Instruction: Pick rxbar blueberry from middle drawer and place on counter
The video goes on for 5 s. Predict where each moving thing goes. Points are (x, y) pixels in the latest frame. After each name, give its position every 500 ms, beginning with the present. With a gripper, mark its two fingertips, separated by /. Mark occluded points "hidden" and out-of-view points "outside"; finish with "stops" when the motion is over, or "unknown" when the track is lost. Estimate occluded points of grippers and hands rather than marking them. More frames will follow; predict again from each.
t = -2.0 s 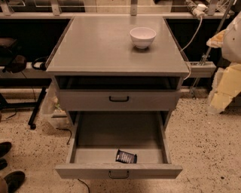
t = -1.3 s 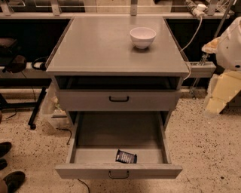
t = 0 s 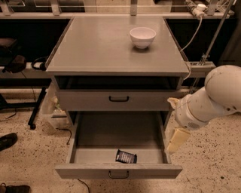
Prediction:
robot gripper with yellow fingers: (169, 152)/(168, 100) (166, 153)/(166, 101) (157, 158)/(157, 109) (145, 161)/(146, 115) (136, 162)/(139, 119) (134, 156)/(136, 127) (134, 153)/(134, 135) (134, 160)/(136, 132) (131, 156)/(133, 135) (128, 148)/(128, 144) (126, 151)/(126, 148)

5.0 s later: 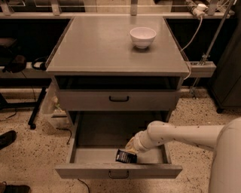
dark blue rxbar: (126, 157) (126, 157) (126, 158) (126, 159) (126, 160) (126, 158) (127, 154) (129, 157) (130, 158) (133, 156) (140, 152)
robot gripper with yellow fingers: (126, 151)/(126, 148) (124, 159)/(125, 144) (123, 163)/(125, 142) (123, 164)/(126, 140) (122, 165)/(127, 139) (122, 162)/(125, 143) (122, 156)/(124, 144) (123, 157)/(124, 149) (124, 155)/(125, 149) (128, 153)/(128, 147) (135, 148)/(135, 142)

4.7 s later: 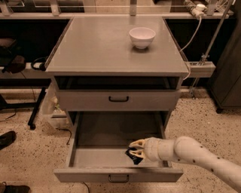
dark blue rxbar: (134, 156) (142, 150) (149, 138) (152, 126) (151, 123) (137, 100) (118, 73) (102, 54) (94, 47) (95, 51) (99, 53)
robot gripper with yellow fingers: (130, 152)/(130, 146) (138, 147)/(138, 140) (145, 134)/(144, 128) (148, 123)/(148, 116) (148, 119)/(148, 112) (135, 95)/(135, 88) (115, 67)/(115, 59) (98, 46)/(98, 38) (87, 38)/(87, 32) (88, 43)/(89, 37) (92, 44)/(93, 38)

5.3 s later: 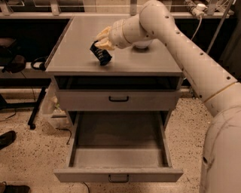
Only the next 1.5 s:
robot gripper with yellow fingers: (95, 45)/(96, 38) (100, 61)/(103, 26) (102, 67)/(106, 22) (116, 64)/(122, 16)

